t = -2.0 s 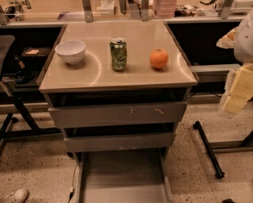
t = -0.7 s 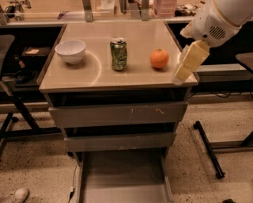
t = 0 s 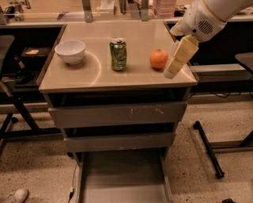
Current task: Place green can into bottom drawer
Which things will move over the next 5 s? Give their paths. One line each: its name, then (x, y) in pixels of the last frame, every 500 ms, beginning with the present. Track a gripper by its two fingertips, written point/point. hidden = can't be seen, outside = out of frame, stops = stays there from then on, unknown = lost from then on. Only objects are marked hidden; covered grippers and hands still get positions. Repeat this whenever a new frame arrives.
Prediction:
robot gripper: (168, 76)/(167, 65) (159, 73)/(159, 61) (147, 69)/(147, 57) (137, 67)/(138, 54) (126, 64)/(128, 51) (119, 63)/(122, 50) (117, 63)/(119, 49) (114, 63)/(116, 50) (113, 61)/(115, 50) (111, 59)/(114, 50) (113, 59)/(115, 51)

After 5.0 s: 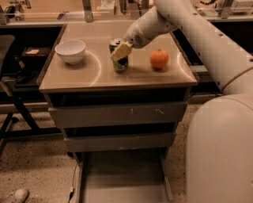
green can: (119, 56) (131, 52) (138, 58) (143, 68) (148, 79) (151, 106) (150, 122) (144, 132) (136, 149) (135, 152) (131, 161)
robot gripper: (113, 59)/(115, 51) (123, 56)/(125, 47) (129, 61)/(131, 53) (133, 71)/(135, 63) (138, 81)/(139, 73) (140, 108)/(142, 99) (140, 123)/(142, 114) (135, 133)/(137, 125) (128, 148)/(131, 142) (127, 151)/(129, 145) (124, 160)/(127, 154)

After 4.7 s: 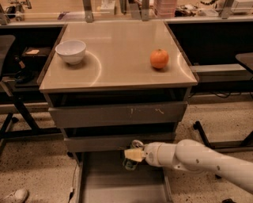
green can: (133, 155) (131, 164) (129, 168) (126, 171) (121, 178) (121, 179) (120, 180) (121, 180) (124, 178) (126, 177) (127, 177)
robot gripper: (126, 154)/(128, 148) (123, 162)/(126, 157) (122, 166)/(125, 161) (119, 169)/(122, 164) (115, 175)/(119, 170) (114, 176)/(119, 172) (114, 176)/(120, 173) (114, 176)/(122, 173) (117, 175)/(127, 173) (119, 173)/(131, 173) (120, 173)/(133, 173)

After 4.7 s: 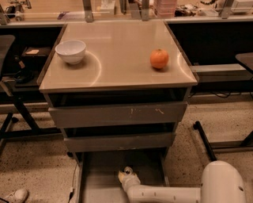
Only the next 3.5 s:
green can: (127, 176) (127, 177) (127, 178) (126, 178) (126, 178) (126, 178) (124, 181) (124, 181)
robot gripper: (120, 173)/(133, 173) (120, 173)/(133, 174) (119, 174)/(133, 174) (119, 174)/(133, 175) (119, 174)/(133, 175) (119, 174)/(133, 175) (110, 176)/(142, 179) (111, 175)/(144, 178)

